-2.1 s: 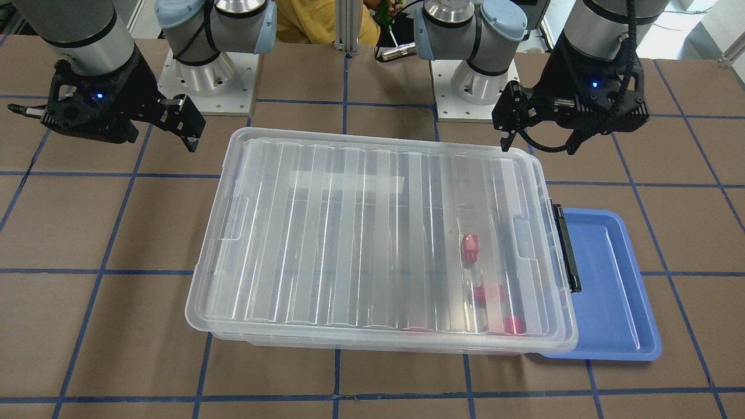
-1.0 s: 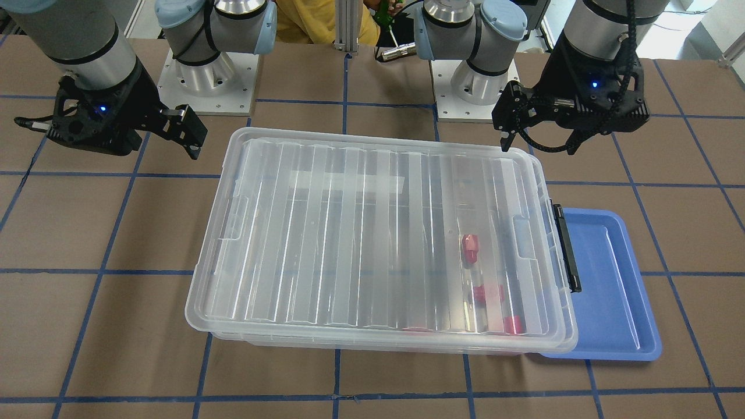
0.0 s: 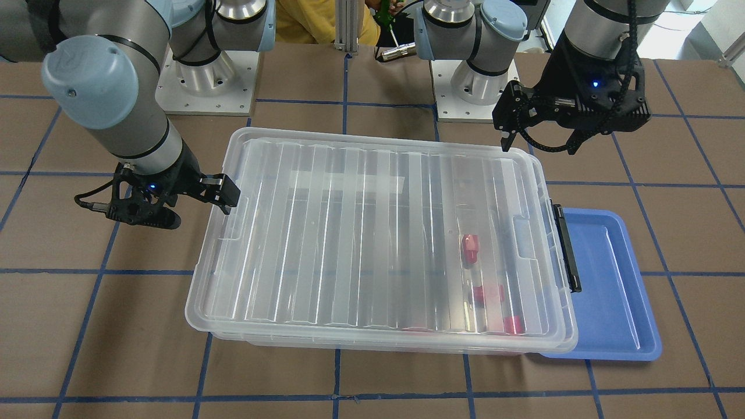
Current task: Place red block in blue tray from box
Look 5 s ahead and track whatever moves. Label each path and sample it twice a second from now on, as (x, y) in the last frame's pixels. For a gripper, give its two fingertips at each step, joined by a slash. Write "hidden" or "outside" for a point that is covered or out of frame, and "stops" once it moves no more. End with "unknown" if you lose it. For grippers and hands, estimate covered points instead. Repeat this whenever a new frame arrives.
clear plastic box lid: (381, 237) (375, 237) (369, 237) (356, 237) (336, 237) (314, 236) (291, 235) (278, 234) (274, 233) (269, 233) (267, 233)
robot's left gripper: (564, 155)/(506, 151) (564, 156)/(506, 152) (565, 156)/(506, 152) (564, 156)/(506, 152) (565, 155)/(506, 152) (564, 156)/(506, 152) (565, 156)/(506, 152) (564, 156)/(506, 152) (563, 156)/(505, 152) (559, 158)/(502, 154) (539, 184)/(487, 180)
robot's right gripper: (226, 209)/(176, 202) (226, 216)/(177, 209) (219, 223)/(171, 215) (204, 226)/(156, 217) (178, 228)/(129, 220) (153, 229)/(104, 222) (128, 228)/(78, 221) (112, 226)/(62, 220) (103, 225)/(53, 219) (101, 220)/(48, 215) (106, 174)/(47, 169)

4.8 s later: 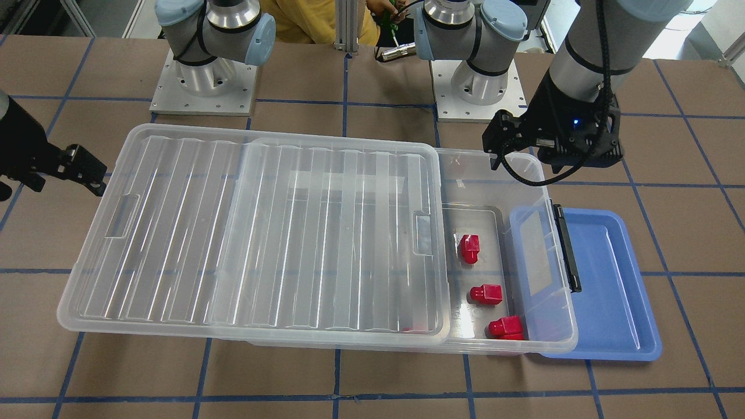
red block: (469, 248) (469, 248) (469, 248) (469, 248) (469, 248) (469, 248) (469, 248) (469, 248) (469, 248) (474, 247) (500, 242)
robot's left gripper: (548, 173)/(494, 169) (520, 207)/(473, 201) (502, 224)/(459, 218) (496, 231)/(454, 225) (497, 236)/(456, 231) (493, 236)/(455, 232) (490, 241)/(452, 236) (484, 246)/(446, 241) (480, 247)/(447, 243) (473, 248)/(453, 247) (481, 252)/(467, 251)
robot's right gripper: (101, 192)/(44, 187) (138, 164)/(79, 159) (160, 161)/(103, 158) (162, 162)/(105, 158) stops

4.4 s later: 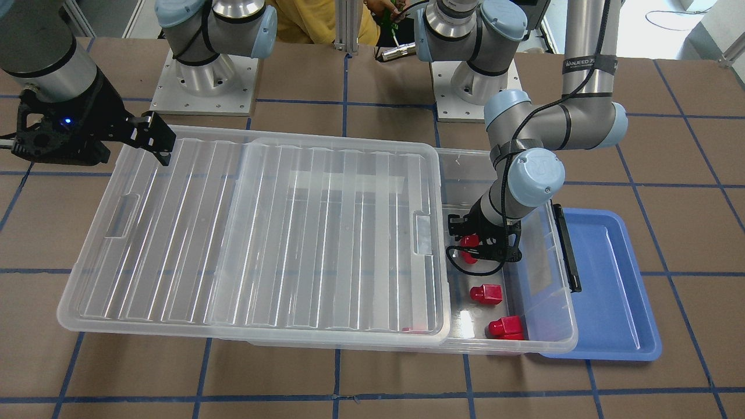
clear plastic box lid: (267, 233) (267, 233) (267, 233) (267, 233) (267, 233) (267, 233) (267, 233) (267, 233) (273, 233) (281, 233) (291, 233)
red block: (469, 248) (495, 243) (521, 238) (547, 233) (574, 249) (600, 266) (600, 272) (591, 274) stops
robot's left gripper: (474, 248)/(451, 246) (478, 253)/(464, 252) (498, 238)/(482, 237) (544, 227)/(527, 226) (608, 241)/(593, 238) (608, 270)/(594, 268) (591, 274)/(578, 271) (616, 272)/(580, 267) (640, 241)/(595, 234) (582, 184)/(526, 180) (541, 161)/(485, 158)
robot's right gripper: (166, 162)/(110, 158) (166, 162)/(110, 158) (167, 162)/(111, 158) (169, 161)/(114, 158) (142, 166)/(86, 161) (81, 176)/(28, 172) (81, 202)/(31, 197) (91, 204)/(42, 200) (100, 205)/(51, 203) (110, 203)/(62, 201) (125, 203)/(77, 202)

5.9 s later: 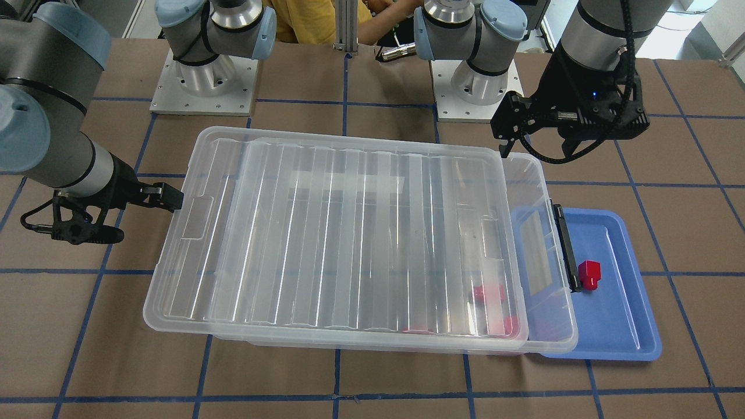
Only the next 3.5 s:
clear plastic box lid: (342, 235) (361, 236) (373, 237) (382, 237) stops
robot's right gripper: (175, 208)/(126, 204) (195, 208)/(146, 202) (206, 209)/(159, 201) (214, 208)/(167, 202) (198, 208)/(148, 201) (202, 178)/(146, 173) (195, 161)/(136, 154) (186, 152)/(127, 144)

